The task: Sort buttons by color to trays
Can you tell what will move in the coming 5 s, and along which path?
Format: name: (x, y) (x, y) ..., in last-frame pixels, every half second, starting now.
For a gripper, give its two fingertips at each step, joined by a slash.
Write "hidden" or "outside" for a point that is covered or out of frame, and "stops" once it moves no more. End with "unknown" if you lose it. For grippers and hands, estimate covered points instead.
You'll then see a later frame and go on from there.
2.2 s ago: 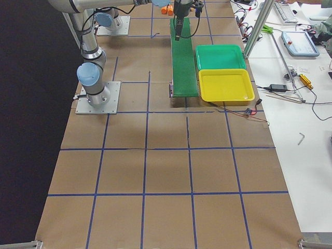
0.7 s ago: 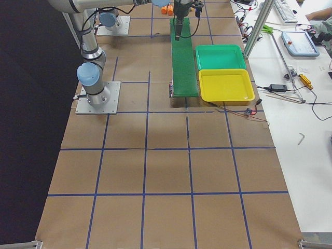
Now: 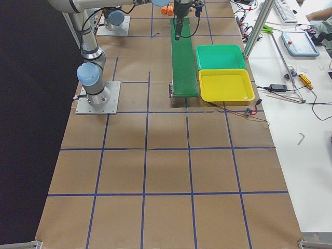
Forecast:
robot's left gripper: outside outside (180, 3)/(170, 4) (178, 12)/(169, 11) (175, 14)/(167, 13) (173, 14)/(165, 13) (172, 13)/(165, 13) (171, 12)/(166, 12) (178, 9)/(173, 9) (181, 18)/(175, 17) (182, 24)/(177, 24)
robot's right gripper: (178, 30)/(177, 40) (178, 30)/(177, 40) (178, 30)/(177, 40) (178, 30)/(177, 40) (178, 30)/(177, 40) (176, 30)/(180, 40) (172, 32)/(182, 41) (165, 37)/(179, 43) (163, 39)/(178, 43) (165, 41)/(180, 43) (166, 44)/(181, 44)

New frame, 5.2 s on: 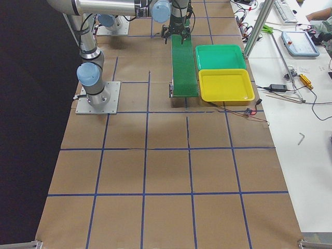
orange cylinder: hidden hidden hidden (181, 39) (182, 42) (182, 46) (182, 51) (183, 56) (183, 60) (183, 64) (184, 67)
robot's left gripper: (183, 24)/(176, 24) (184, 15)/(174, 14) (176, 8)/(166, 7) (168, 6)/(158, 4) (164, 7)/(154, 5) (162, 8)/(153, 6) (162, 11)/(153, 8) (161, 12)/(156, 10) (169, 10)/(164, 9) (180, 6)/(174, 5) (183, 14)/(177, 13)

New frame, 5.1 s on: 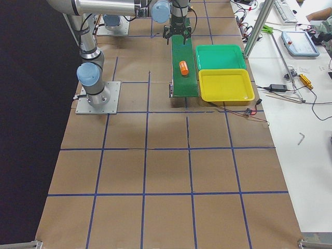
orange cylinder: (184, 68) (184, 74) (185, 81) (185, 91) (187, 105) (189, 109) (191, 112) (192, 115) stops
orange cylinder: hidden hidden hidden hidden (182, 37) (182, 40) (182, 44) (183, 48) (183, 52) (183, 58) (184, 63)
robot's left gripper: (183, 15)/(177, 14) (182, 24)/(176, 23) (187, 18)/(176, 18) (186, 3)/(177, 5) outside/(171, 1) (170, 2)/(167, 5) (168, 6)/(166, 9) (166, 7)/(165, 9) (171, 2)/(169, 3) (179, 5)/(175, 6) (181, 14)/(176, 13)

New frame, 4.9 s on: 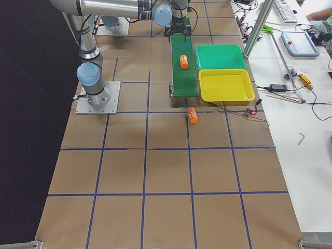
orange cylinder: (184, 62) (184, 67) (185, 72) (185, 78) (186, 83) (186, 88) (182, 95) (175, 104) (168, 112) (164, 113) (160, 113)
green push button: hidden hidden hidden hidden hidden (182, 36) (182, 38) (182, 42) (183, 46) (183, 51) (184, 56)
robot's left gripper: (181, 12)/(176, 12) (181, 19)/(176, 18) (181, 22)/(176, 22) (184, 15)/(174, 15) (185, 6)/(176, 7) (184, 4)/(176, 7) (182, 9)/(174, 11) (181, 9)/(173, 11) (179, 10)/(173, 11) (177, 11)/(174, 12) (178, 8)/(175, 9)
robot's right gripper: (170, 42)/(184, 42) (170, 42)/(184, 42) (170, 42)/(185, 42) (170, 42)/(185, 42) (170, 42)/(185, 42) (170, 42)/(185, 42) (172, 42)/(186, 42) (176, 43)/(190, 42) (178, 42)/(191, 42) (178, 46)/(190, 46) (177, 55)/(189, 54)

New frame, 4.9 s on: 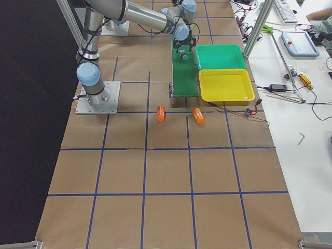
green push button: (184, 55) (184, 60) (189, 61) (195, 58) (201, 57) (204, 58) stops
yellow push button: hidden hidden hidden hidden hidden hidden hidden hidden (179, 47) (180, 49) (180, 54)
robot's left gripper: (178, 9)/(174, 10) (182, 10)/(178, 10) (181, 20)/(176, 20) (181, 24)/(175, 23) (185, 17)/(175, 17) (185, 6)/(176, 7) (184, 5)/(176, 7) (184, 6)/(177, 9) (189, 6)/(182, 9) (191, 7)/(184, 11) (189, 12)/(183, 14)
robot's right gripper: (177, 53)/(189, 52) (179, 60)/(188, 60) (181, 67)/(186, 67) (187, 64)/(193, 63) (198, 57)/(204, 55) (203, 56)/(208, 55) (201, 52)/(212, 49) (186, 43)/(199, 43) (174, 41)/(188, 43) (174, 45)/(187, 45) (173, 53)/(185, 52)

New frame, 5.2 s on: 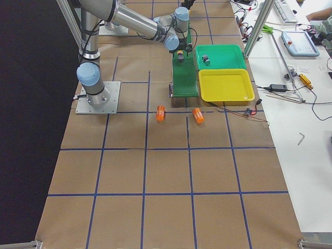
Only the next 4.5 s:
yellow push button: (180, 56) (181, 60) (186, 64) (197, 70) (209, 75) (213, 79) (212, 82) stops
yellow push button: hidden hidden (187, 9) (185, 16) (183, 22) hidden hidden hidden (184, 40) (184, 44)
robot's left gripper: (187, 13)/(184, 15) (188, 11)/(185, 12) (188, 11)/(185, 11) (185, 17)/(181, 17) (185, 21)/(177, 21) (187, 9)/(177, 10) (186, 3)/(178, 6) (188, 5)/(183, 8) (188, 1)/(184, 5) (185, 4)/(182, 7)
robot's right gripper: (174, 56)/(186, 56) (178, 63)/(185, 63) (181, 67)/(187, 66) (190, 67)/(197, 66) (206, 73)/(212, 72) (210, 80)/(218, 79) (206, 72)/(220, 70) (189, 54)/(203, 55) (177, 49)/(191, 51) (176, 47)/(190, 49)

